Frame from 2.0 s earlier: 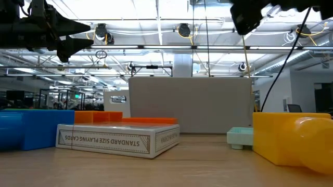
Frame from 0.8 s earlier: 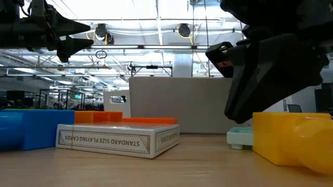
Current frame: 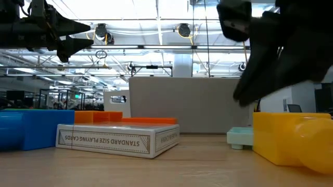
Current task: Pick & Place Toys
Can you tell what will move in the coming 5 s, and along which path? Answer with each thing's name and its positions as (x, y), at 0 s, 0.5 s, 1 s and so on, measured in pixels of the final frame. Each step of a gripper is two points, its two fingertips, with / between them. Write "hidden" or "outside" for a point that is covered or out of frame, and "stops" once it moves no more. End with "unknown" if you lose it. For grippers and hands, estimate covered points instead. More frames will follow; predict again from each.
mint green toy block: (247, 138) (248, 137) (264, 135) hidden hidden hidden (242, 131) (242, 131) (242, 131) hidden hidden
robot's right gripper: (237, 90)/(237, 90) (253, 111)/(253, 111) (278, 112)/(278, 112) (295, 79)/(295, 79) (280, 123)/(280, 123) (313, 74)/(313, 74) (260, 99)/(255, 99) (260, 100)/(260, 100) (262, 116)/(262, 116) (307, 121)/(307, 121) (316, 77)/(296, 83)

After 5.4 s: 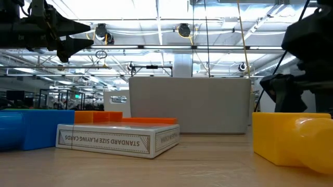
yellow toy block: (295, 141) (295, 141) (295, 141) (295, 141) (295, 141) (295, 141) (295, 141) (293, 140) (290, 137) (286, 134) (264, 29)
robot's right gripper: (324, 118)/(278, 119) (312, 127)/(289, 126) (315, 100)/(292, 103) (229, 25)/(226, 31) (217, 82)/(219, 84) (212, 76)/(216, 80) (241, 4)/(222, 28) (332, 24)/(250, 51) (320, 131)/(244, 115) (296, 134)/(253, 124) (266, 4)/(245, 14)

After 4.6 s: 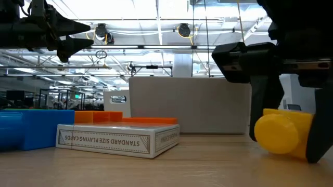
yellow toy block: (285, 133) (259, 3) (211, 18) hidden hidden hidden hidden hidden hidden hidden hidden
white playing card box: hidden (328, 131) (328, 131) (328, 131) (328, 131) (328, 131) (328, 131) hidden hidden hidden (327, 118)
robot's right gripper: (290, 130)/(257, 123) outside (203, 22)/(203, 24) (198, 84)/(200, 84) (225, 52)/(218, 57) outside/(302, 71) outside outside outside outside outside

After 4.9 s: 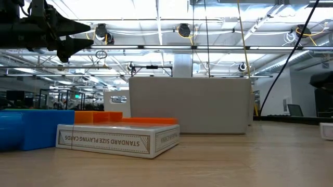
white playing card box: (329, 131) (321, 65) (261, 7) (235, 17) (208, 26) (192, 33) (189, 32) (185, 26) hidden hidden hidden
robot's left gripper: (95, 42)/(91, 28) (95, 42)/(91, 28) (94, 39)/(91, 25) (94, 34)/(91, 16) (143, 26)/(148, 6) (180, 36)/(192, 23) (186, 33)/(189, 29) (169, 19)/(171, 17) (143, 53)/(143, 54) (148, 91)/(145, 94) (156, 90)/(152, 95)
robot's right gripper: outside outside (260, 4)/(243, 11) (213, 46)/(213, 39) (201, 53)/(203, 40) (200, 45)/(203, 32) (198, 46)/(202, 32) (197, 35)/(203, 28) (205, 11)/(208, 14) outside outside

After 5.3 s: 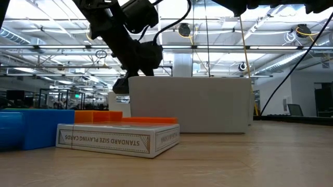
robot's left gripper: (155, 81)/(150, 92) (152, 65)/(151, 78) (134, 34)/(134, 27) (46, 51)/(30, 24) outside outside outside outside outside outside outside

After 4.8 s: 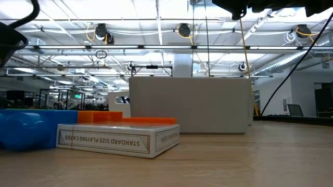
shiny wrapped card box: hidden hidden hidden (38, 58) (126, 24) (145, 15) (145, 15) hidden hidden hidden hidden
robot's left gripper: outside outside outside (2, 53)/(1, 48) (137, 43)/(140, 38) (144, 40)/(147, 35) (144, 41)/(146, 38) (148, 79)/(151, 78) (147, 103)/(150, 102) (145, 104)/(155, 101) (143, 102)/(155, 99)
robot's right gripper: outside outside outside outside/(206, 3) (193, 1)/(185, 15) (169, 1)/(162, 17) (190, 9)/(185, 21) (216, 7)/(212, 19) (219, 7)/(214, 18) stops

